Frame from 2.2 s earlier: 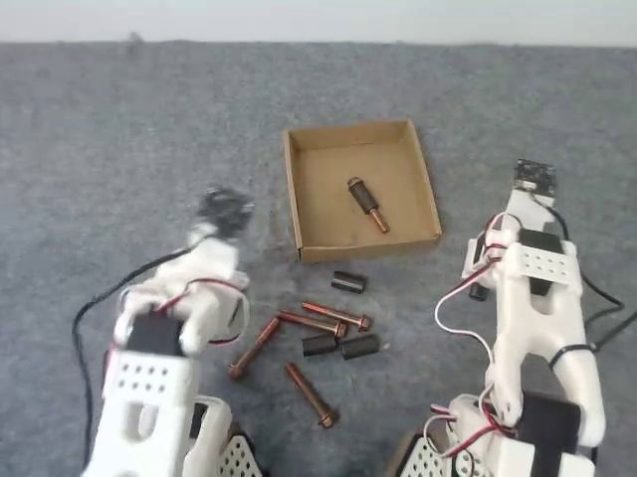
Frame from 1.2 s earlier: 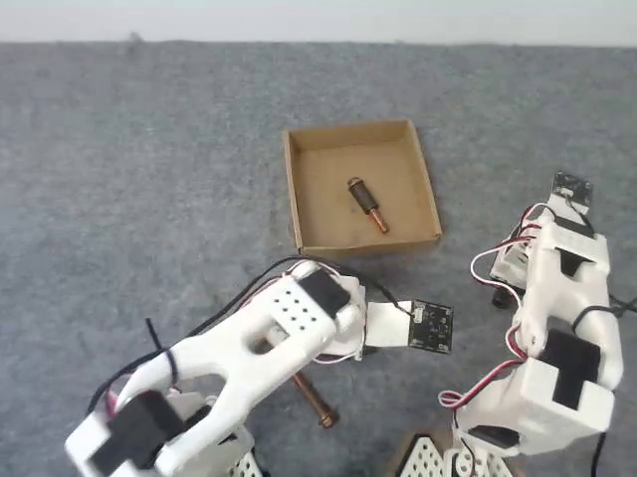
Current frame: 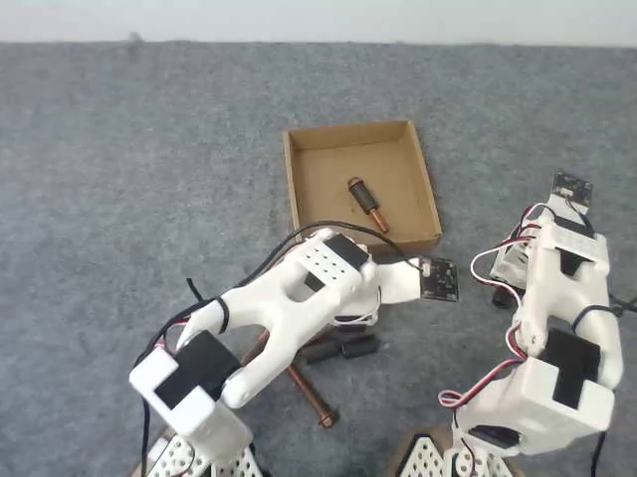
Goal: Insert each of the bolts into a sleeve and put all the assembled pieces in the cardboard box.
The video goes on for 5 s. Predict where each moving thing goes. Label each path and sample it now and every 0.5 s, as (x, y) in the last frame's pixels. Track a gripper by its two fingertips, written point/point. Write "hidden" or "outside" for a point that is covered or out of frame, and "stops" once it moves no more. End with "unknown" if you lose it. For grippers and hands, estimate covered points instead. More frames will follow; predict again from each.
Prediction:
copper bolt: hidden hidden hidden hidden hidden hidden (256, 201) (229, 211) (202, 221) stops
black sleeve: (505, 292) (505, 292) (505, 292) (505, 292) (505, 292) (505, 292) (505, 292) hidden hidden (431, 116) (402, 165)
left gripper: (331, 301)/(330, 329) (332, 303)/(333, 323) (333, 305)/(336, 318) (336, 297)/(340, 308) (336, 289)/(340, 300) (319, 248)/(326, 257) (274, 205)/(285, 210) (223, 204)/(235, 205) (195, 214)/(207, 212) stops
right gripper: (499, 284)/(516, 292) (499, 284)/(516, 292) (499, 284)/(516, 292) (499, 284)/(516, 292) (499, 284)/(516, 292) (499, 284)/(516, 292) (499, 284)/(516, 292) (496, 227)/(514, 233) (469, 141)/(489, 144) (421, 111)/(442, 110) (392, 162)/(412, 157)

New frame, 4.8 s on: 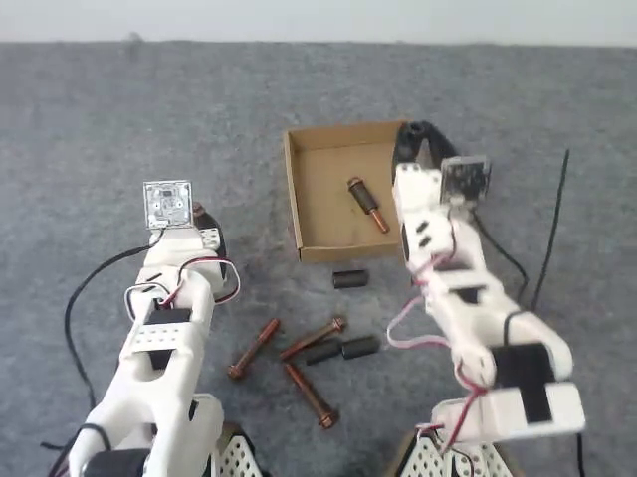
copper bolt: (201, 221) (201, 221) (201, 221) (199, 211) (197, 202) (204, 193) (242, 186) (280, 178) (296, 184) (297, 193) (297, 195)
black sleeve: (415, 134) (381, 211) (353, 214) (343, 226) (332, 238) (323, 249) (321, 250) (318, 252) (314, 255) (310, 257) (310, 258)
left gripper: (194, 215)/(206, 213) (194, 215)/(206, 213) (194, 215)/(206, 213) (192, 205)/(204, 203) (190, 196)/(202, 194) (196, 187)/(208, 185) (234, 178)/(247, 178) (272, 169)/(287, 171) (288, 175)/(303, 177) (289, 184)/(304, 186) (289, 186)/(304, 188)
right gripper: (405, 129)/(426, 127) (371, 212)/(391, 203) (342, 215)/(362, 206) (332, 227)/(352, 217) (322, 240)/(341, 229) (313, 251)/(332, 239) (311, 253)/(330, 240) (309, 255)/(327, 241) (305, 258)/(322, 246) (302, 261)/(319, 249) (301, 262)/(318, 249)

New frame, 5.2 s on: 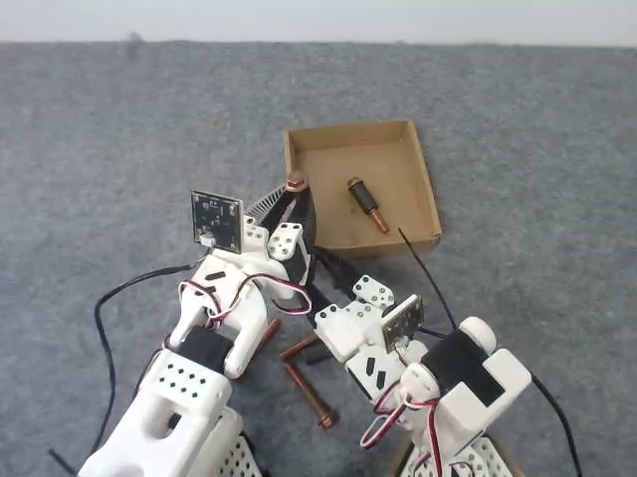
copper bolt: (297, 196) (284, 193) (297, 211) (303, 205) (302, 213) (301, 217) (303, 220) (307, 221) (311, 225) (312, 229) (316, 238)
left gripper: (289, 187)/(304, 189) (275, 183)/(291, 186) (289, 202)/(304, 206) (295, 196)/(311, 199) (293, 204)/(309, 208) (293, 208)/(308, 212) (295, 211)/(310, 215) (299, 212)/(315, 216) (303, 216)/(318, 221) (304, 220)/(319, 225) (307, 229)/(323, 235)

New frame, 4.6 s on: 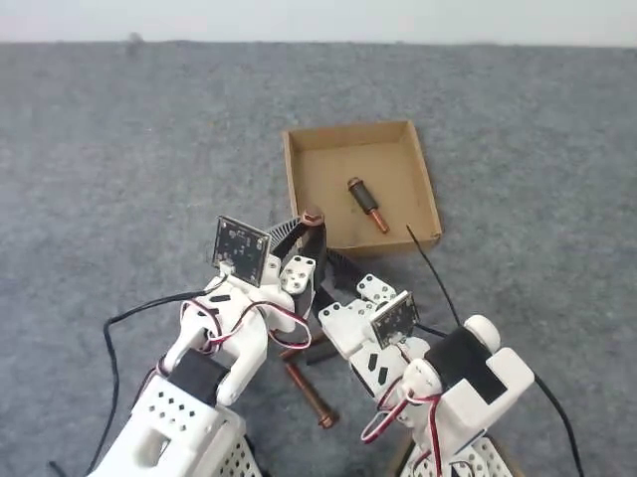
copper bolt: (313, 230) (317, 241) (322, 254) (324, 254) (327, 254) (336, 249) (354, 236) (372, 223) (386, 210) (394, 199) hidden
black sleeve: (314, 257) (317, 253) (322, 253) (324, 252) (327, 252) (336, 247) (354, 233) (372, 220) (382, 212) hidden hidden
left gripper: (305, 221)/(320, 226) (308, 232)/(323, 237) (310, 237)/(339, 252) (302, 236)/(343, 256) (296, 239)/(354, 264) (282, 245)/(342, 269) (252, 252)/(293, 267) (223, 260)/(243, 265) (207, 268)/(216, 267) (211, 276)/(222, 276) (211, 287)/(222, 288)
right gripper: (306, 261)/(321, 249) (309, 256)/(326, 244) (313, 253)/(332, 240) (314, 252)/(333, 240) (316, 252)/(336, 239) (326, 246)/(346, 234) (344, 232)/(364, 221) (362, 219)/(383, 209) (376, 208)/(397, 200) (386, 201)/(405, 195) (387, 186)/(404, 178)

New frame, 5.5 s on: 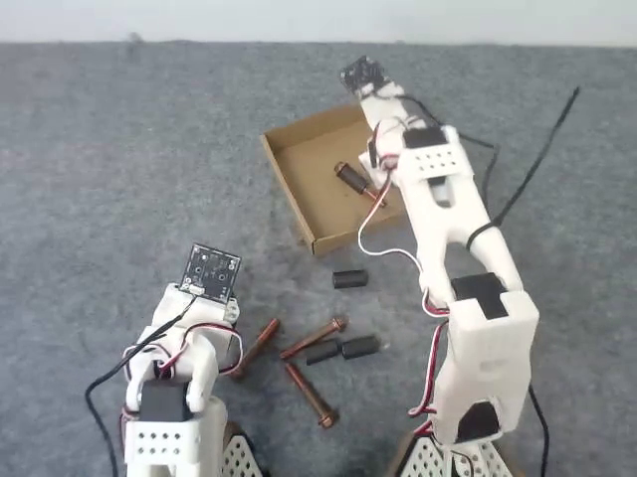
copper bolt: hidden hidden (374, 180) (381, 181) (382, 181) (382, 181) (382, 183) (383, 205) (380, 214) (376, 219) hidden
black sleeve: hidden hidden (375, 180) (382, 182) (383, 182) (383, 182) (382, 184) (383, 206) (381, 215) (377, 220) hidden
cardboard box: (349, 174) (349, 174) (349, 174) (349, 174) (349, 174) (349, 174) (349, 176) (352, 187) (353, 192) stops
copper bolt with black sleeve: (359, 185) (359, 185) (359, 185) (358, 186) (358, 186) (358, 186) (358, 187) (359, 203) (356, 210) (352, 215) hidden
right gripper: (386, 169)/(402, 159) (386, 167)/(403, 155) (377, 174)/(398, 157) (414, 166)/(431, 153) (420, 166)/(436, 154) (419, 168)/(433, 156) (417, 177)/(431, 166) (415, 210)/(429, 200) (414, 217)/(428, 208) (413, 217)/(427, 208) (385, 243)/(398, 230)

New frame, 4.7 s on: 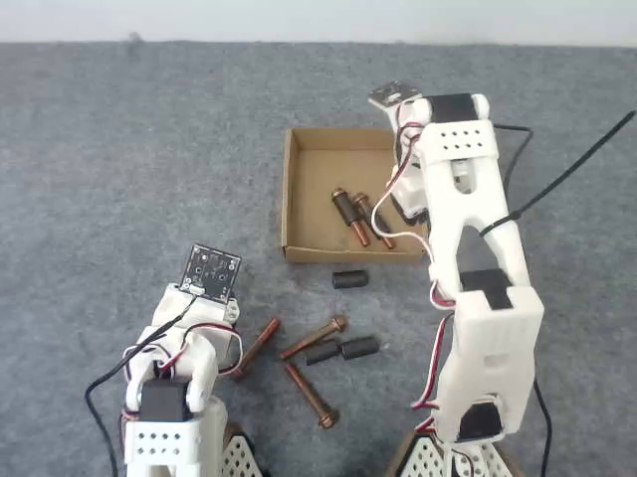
left gripper: (210, 298)/(221, 301) (210, 298)/(221, 301) (210, 298)/(221, 301) (210, 298)/(221, 301) (210, 297)/(225, 299) (210, 296)/(231, 297) (223, 288)/(247, 292) (240, 278)/(266, 286) (271, 288)/(295, 302) (301, 320)/(320, 340) (304, 322)/(321, 342)
right gripper: (413, 217)/(427, 208) (366, 261)/(378, 245) (348, 292)/(359, 267) (348, 293)/(356, 266) (349, 291)/(356, 268) (350, 289)/(356, 270) (392, 285)/(402, 272) (445, 280)/(460, 275) (491, 283)/(510, 285) (495, 292)/(514, 294) (495, 292)/(514, 294)

